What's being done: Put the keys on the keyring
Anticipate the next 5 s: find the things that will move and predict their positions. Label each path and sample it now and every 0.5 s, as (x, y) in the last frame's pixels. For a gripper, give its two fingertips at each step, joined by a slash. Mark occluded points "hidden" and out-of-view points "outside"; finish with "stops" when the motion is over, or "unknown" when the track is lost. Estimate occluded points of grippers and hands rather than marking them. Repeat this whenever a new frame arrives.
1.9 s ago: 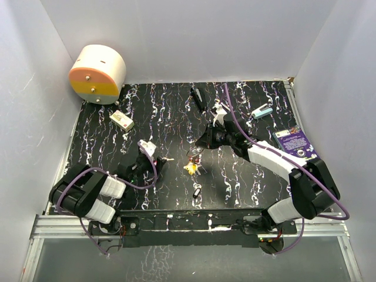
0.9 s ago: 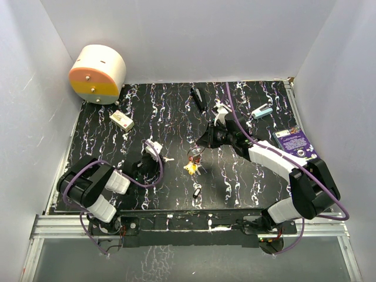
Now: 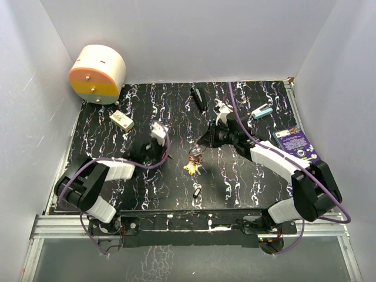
keyring with yellow and red keys: (194, 159) (195, 157) (189, 152) (184, 149) (180, 148) (179, 147) (177, 146) (177, 146) (179, 152) (179, 151) (180, 148)
red-tagged key: (167, 156) (175, 136) (177, 134) (179, 131) stops
robot's left gripper: (167, 147)/(168, 148) (177, 132)/(178, 132) (179, 129)/(180, 129) (179, 127)/(179, 126) stops
robot's right gripper: (198, 141)/(199, 141) (195, 137)/(196, 137) (188, 134)/(190, 134) (183, 131)/(184, 131) (179, 129)/(180, 128) (178, 129)/(179, 129) (177, 129)/(178, 129) (177, 129)/(178, 129) (178, 136)/(179, 136) (181, 132)/(182, 131) (181, 129)/(182, 129)

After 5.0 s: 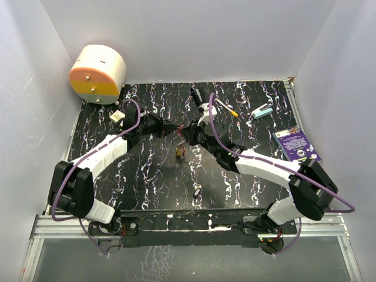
robot's right gripper: (181, 130)/(182, 129) (180, 129)/(181, 128) (177, 131)/(178, 131) (179, 130)/(180, 129) (181, 126)/(183, 126) (180, 129)/(181, 128) (180, 129)/(181, 128) (179, 128)/(180, 128) (178, 127)/(179, 127) (176, 127)/(177, 127) (173, 130)/(174, 129)

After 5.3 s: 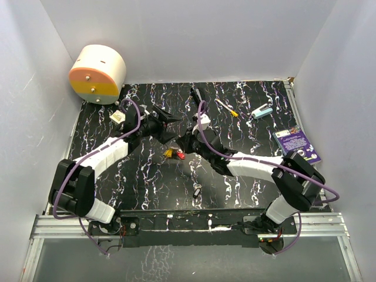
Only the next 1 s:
keyring with yellow and red keys: (175, 152) (187, 151) (197, 148)
robot's left gripper: (177, 133)/(181, 119) (154, 122)/(167, 114) (139, 119)/(156, 114)
robot's right gripper: (177, 139)/(178, 139) (203, 140)/(209, 140) (212, 129)/(232, 130)

